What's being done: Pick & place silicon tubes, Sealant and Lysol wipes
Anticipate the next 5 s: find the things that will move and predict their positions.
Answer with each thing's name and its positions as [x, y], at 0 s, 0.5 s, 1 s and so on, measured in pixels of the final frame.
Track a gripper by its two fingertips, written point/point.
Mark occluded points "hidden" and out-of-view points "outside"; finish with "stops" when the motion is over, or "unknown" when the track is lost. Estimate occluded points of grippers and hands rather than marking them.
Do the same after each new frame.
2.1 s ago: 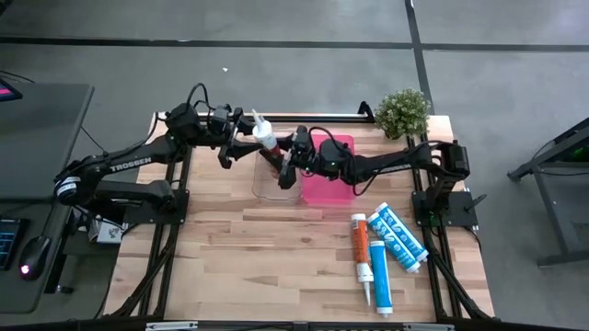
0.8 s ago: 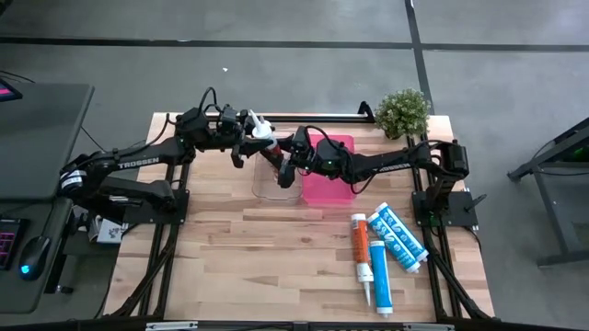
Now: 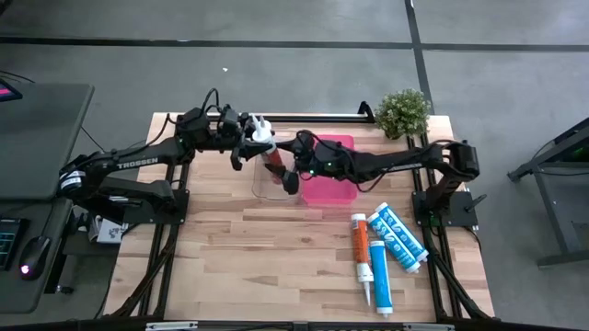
red sealant tube with white nozzle: [268, 151] [268, 157] [264, 159] [266, 158] [267, 160] [266, 161] [266, 163] [270, 162] stops
robot's left gripper: [274, 135]/[272, 145] [273, 141]/[273, 152] [272, 147]/[271, 159] [275, 146]/[275, 158] [275, 148]/[276, 159] [272, 148]/[273, 159] [272, 149]/[273, 159] [275, 148]/[277, 159] [275, 144]/[278, 162] [271, 148]/[274, 166] [260, 153]/[262, 171]
robot's right gripper: [267, 165]/[276, 146] [291, 163]/[301, 143] [290, 175]/[299, 154] [290, 183]/[297, 162] [290, 186]/[297, 165] stops

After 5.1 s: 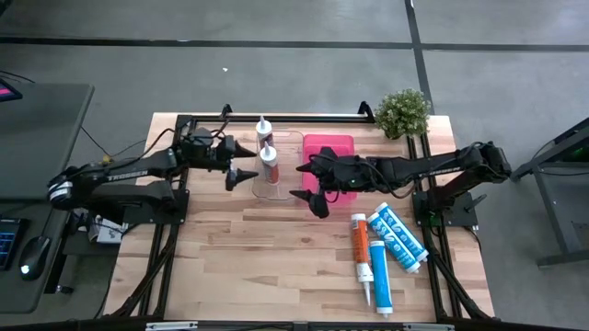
orange sealant tube with white nozzle: [363, 256] [363, 256] [363, 256] [363, 256] [362, 255] [361, 254] [360, 253] [356, 253] [349, 254] [342, 254] [340, 269]
robot's left gripper: [256, 156]/[258, 174] [239, 161]/[238, 177] [236, 169]/[235, 178] [238, 184]/[236, 190] [239, 213]/[236, 218] [238, 232]/[235, 238] stops
robot's right gripper: [291, 192]/[297, 171] [311, 221]/[312, 200] [361, 241]/[363, 220] [358, 245]/[375, 232] [354, 271]/[374, 264] [353, 271]/[373, 265] [351, 266]/[370, 261] [343, 268]/[362, 266] [344, 264]/[359, 263] [342, 266]/[354, 264] [339, 291]/[350, 285]

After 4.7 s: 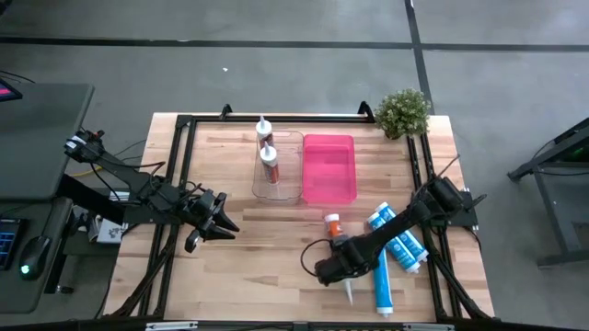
orange sealant tube with white nozzle: [340, 255] [342, 272] [356, 277] [366, 277] stops
robot's left gripper: [238, 232]/[235, 238] [238, 232]/[235, 238] [239, 229]/[236, 236] [251, 228]/[248, 235] [283, 231]/[281, 244] [320, 240]/[314, 260] [339, 244]/[333, 264] [342, 248]/[336, 267] [342, 253]/[336, 268] stops
robot's right gripper: [338, 274]/[350, 271] [339, 300]/[350, 292] [366, 304]/[375, 292] [377, 296]/[386, 283] [374, 292]/[382, 280] [372, 289]/[380, 277] [373, 291]/[381, 278] [371, 290]/[378, 277] stops

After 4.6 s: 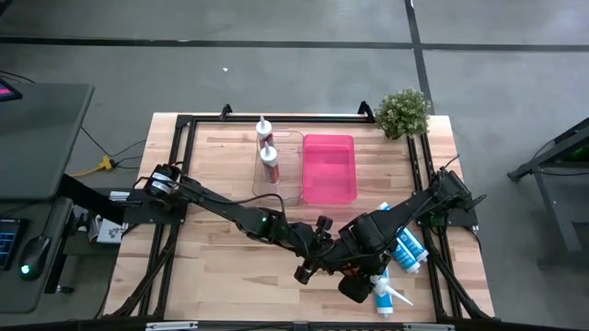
orange sealant tube with white nozzle: [364, 275] [363, 274] [362, 273] [364, 252] [357, 228] [347, 220] [339, 223] [337, 227] stops
robot's left gripper: [340, 254]/[335, 267] [339, 255]/[335, 267] [337, 255]/[333, 267] [344, 243]/[341, 254] [347, 206]/[346, 213] [345, 211]/[345, 212] [346, 214]/[346, 214] [332, 219]/[332, 219] [314, 231]/[314, 231] [286, 236]/[286, 236] [276, 239]/[276, 239]
robot's right gripper: [368, 288]/[376, 276] [368, 288]/[376, 276] [366, 292]/[380, 271] [370, 265]/[387, 250] [375, 237]/[387, 220] [376, 201]/[388, 183] [371, 213]/[382, 193] [362, 242]/[365, 216] [352, 248]/[350, 223] [360, 238]/[357, 216] [357, 228]/[351, 208]

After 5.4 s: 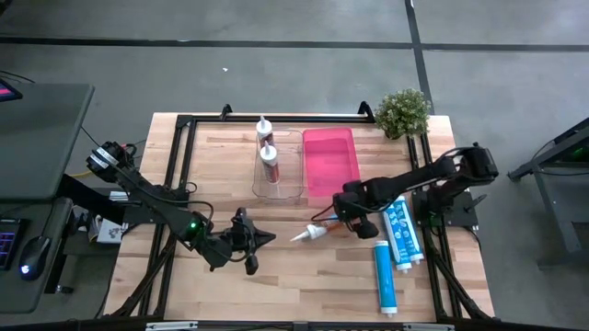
orange sealant tube with white nozzle: [332, 225] [331, 227] [330, 230] [329, 233] [318, 221] [305, 206] [294, 193] [291, 194] [281, 187] [279, 181] [279, 179]
robot's left gripper: [276, 236]/[276, 236] [276, 236]/[276, 236] [276, 238]/[276, 238] [276, 239]/[276, 239] [275, 241]/[275, 241] [272, 228]/[272, 228] [279, 207]/[279, 207] [277, 186]/[276, 205] [285, 168]/[286, 190] [287, 165]/[288, 185] [288, 169]/[289, 183]
robot's right gripper: [354, 225]/[348, 207] [352, 237]/[348, 218] [351, 239]/[347, 222] [346, 244]/[345, 233] [334, 242]/[334, 230] [318, 218]/[319, 204] [299, 211]/[300, 195] [297, 207]/[298, 191] [284, 205]/[285, 190] stops

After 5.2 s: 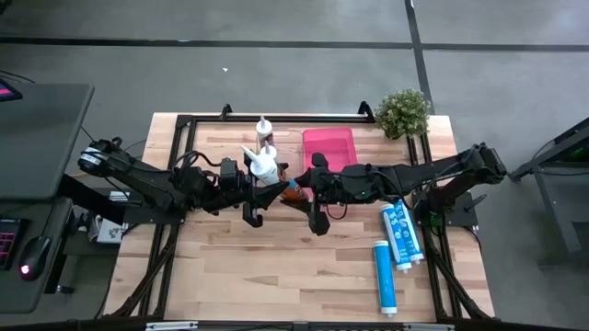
orange sealant tube with white nozzle: [279, 179] [281, 185] [280, 179] [288, 174] [293, 169] stops
robot's left gripper: [288, 170]/[289, 183] [290, 174]/[290, 188] [287, 168]/[292, 180] [292, 161]/[300, 169] [296, 155]/[306, 162] [299, 153]/[308, 161] [297, 153]/[306, 161] [298, 156]/[307, 162] stops
robot's right gripper: [282, 202]/[284, 187] [284, 203]/[288, 175] [321, 182]/[328, 156] [328, 192]/[334, 165] [330, 198]/[336, 171] stops

